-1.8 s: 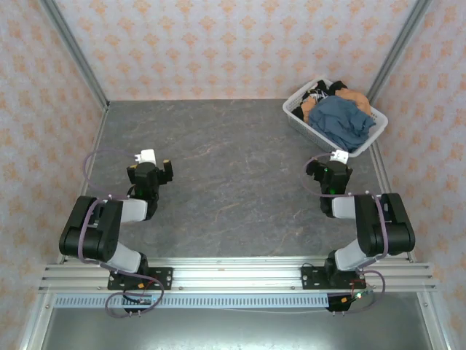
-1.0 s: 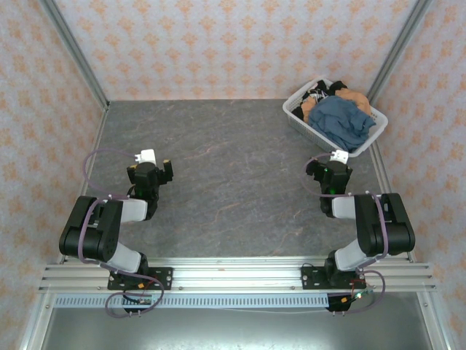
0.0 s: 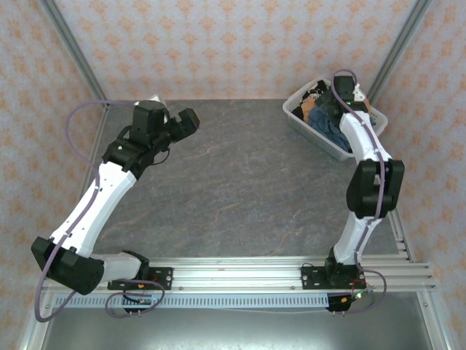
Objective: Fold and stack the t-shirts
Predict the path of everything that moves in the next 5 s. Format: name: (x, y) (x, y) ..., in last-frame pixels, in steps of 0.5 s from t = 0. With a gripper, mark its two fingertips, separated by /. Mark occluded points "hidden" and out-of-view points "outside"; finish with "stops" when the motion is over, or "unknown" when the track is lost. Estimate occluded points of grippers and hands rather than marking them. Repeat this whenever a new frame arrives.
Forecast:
blue t-shirt: (341, 122) (341, 109) (341, 96) (295, 122) (237, 158) (202, 179) (202, 179) (206, 168) (217, 123) (220, 145) (211, 167)
robot's left gripper: (168, 129)/(192, 117) (173, 142)/(194, 132) (176, 148)/(197, 138) (153, 147)/(177, 137) (153, 167)/(178, 158) (196, 161)/(220, 161) (204, 153)/(224, 152) (200, 143)/(200, 143) (172, 69)/(172, 69) (147, 134)/(150, 131) (142, 176)/(155, 163)
robot's right gripper: (326, 102)/(343, 121) (332, 114)/(332, 114) (343, 66)/(344, 67) (257, 88)/(258, 88) (236, 163)/(252, 167) (250, 171)/(262, 178) (248, 164)/(257, 175) (252, 163)/(252, 163) (286, 91)/(286, 91) (293, 134)/(293, 134) (295, 202)/(295, 202)

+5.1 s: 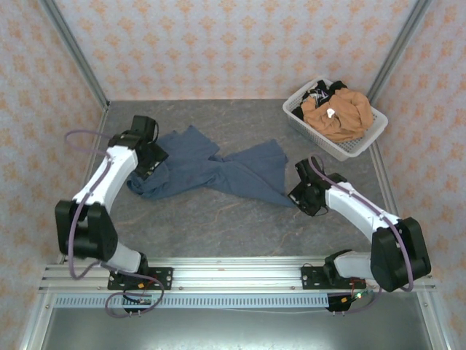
blue t-shirt: (209, 169) (212, 170) (214, 170) (214, 170) (213, 169) (207, 165) (197, 160) (192, 161) (202, 173) (210, 139) (191, 77)
robot's left gripper: (148, 171)/(160, 159) (159, 148)/(170, 140) (186, 131)/(198, 124) (187, 127)/(199, 120) (195, 132)/(198, 131) (186, 121)/(186, 121) (126, 106)/(126, 106) (65, 115)/(65, 115) (81, 97)/(81, 97) (111, 52)/(111, 52) (67, 63)/(67, 63)
robot's right gripper: (298, 203)/(298, 203) (308, 199)/(308, 199) (308, 200)/(308, 200) (306, 201)/(306, 201) (306, 203)/(306, 203) (306, 190)/(306, 190) (306, 151)/(306, 151) (326, 119)/(326, 119) (305, 106)/(305, 106) (281, 57)/(281, 57) (310, 35)/(310, 35)

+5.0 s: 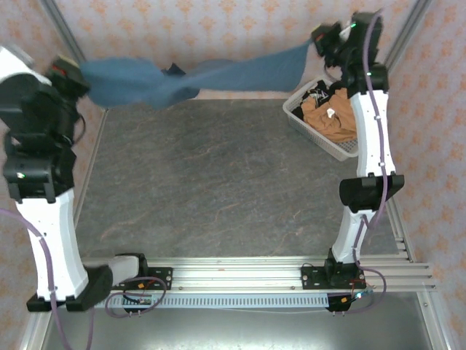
blue t-shirt: (191, 77) (199, 107) (207, 138) (213, 163) (214, 168) (216, 169) (217, 170) (217, 170) (219, 173) (221, 173) (222, 167)
robot's left gripper: (66, 60)/(66, 60) (145, 212)/(145, 212) (157, 220)/(157, 220) (147, 231)/(147, 231) (148, 240)/(148, 240) (149, 217)/(149, 217) (149, 215)/(149, 215) (147, 218)/(147, 218) (143, 225)/(143, 225) (157, 202)/(157, 202) (159, 163)/(159, 163)
robot's right gripper: (312, 32)/(312, 32) (281, 184)/(281, 184) (306, 201)/(306, 201) (311, 207)/(311, 207) (314, 212)/(314, 212) (316, 213)/(317, 214) (315, 215)/(323, 225) (308, 218)/(311, 223) (314, 219)/(314, 219) (314, 218)/(314, 218) (311, 191)/(311, 191)

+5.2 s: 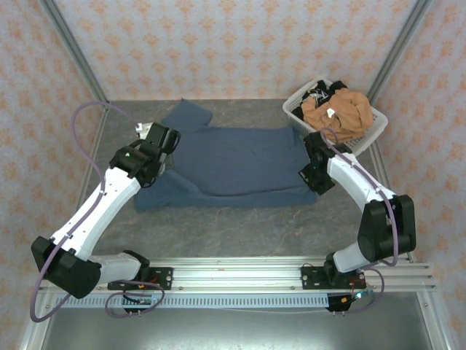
blue t-shirt: (222, 163) (222, 162) (221, 161) (221, 160) (221, 160) (221, 160) (220, 164) (218, 171) (216, 187) stops
robot's left gripper: (154, 155)/(154, 155) (147, 147)/(147, 147) (156, 135)/(156, 135) (162, 129)/(163, 129) (120, 167)/(136, 158) (131, 207)/(139, 196) (135, 198)/(135, 198) (128, 214)/(128, 214) (115, 218)/(125, 206) (182, 183)/(193, 180) (186, 184)/(193, 184)
robot's right gripper: (312, 186)/(312, 186) (311, 179)/(311, 179) (308, 177)/(308, 177) (306, 175)/(306, 175) (306, 168)/(317, 178) (302, 195)/(313, 205) (305, 200)/(309, 203) (311, 203)/(311, 203) (308, 205)/(318, 214) (280, 183)/(291, 192) (279, 184)/(290, 192)

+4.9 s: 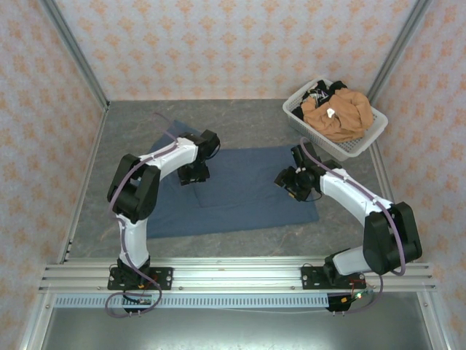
robot's left gripper: (186, 183)/(195, 181) (190, 185)/(190, 185) (192, 176)/(192, 176) (182, 176)/(197, 173) (174, 176)/(187, 172) (169, 172)/(181, 168) (175, 172)/(176, 172) (163, 168)/(163, 168) (152, 178)/(152, 178) (161, 167)/(171, 166) (191, 177)/(197, 178)

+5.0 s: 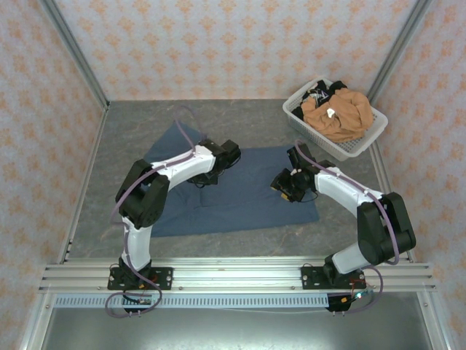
robot's left gripper: (191, 177)/(197, 178) (191, 186)/(198, 188) (195, 185)/(202, 187) (194, 186)/(199, 187) (197, 185)/(197, 185) (198, 178)/(198, 178) (206, 180)/(206, 180) (210, 182)/(210, 182) (190, 175)/(206, 174) (159, 209)/(167, 206) (156, 208)/(164, 206)
robot's right gripper: (274, 188)/(282, 194) (274, 188)/(282, 195) (274, 189)/(282, 195) (274, 189)/(282, 195) (275, 189)/(283, 196) (275, 189)/(283, 196) (275, 189)/(283, 196) (275, 189)/(283, 196) (284, 191)/(293, 197) (300, 209)/(305, 213) (297, 221)/(302, 225)

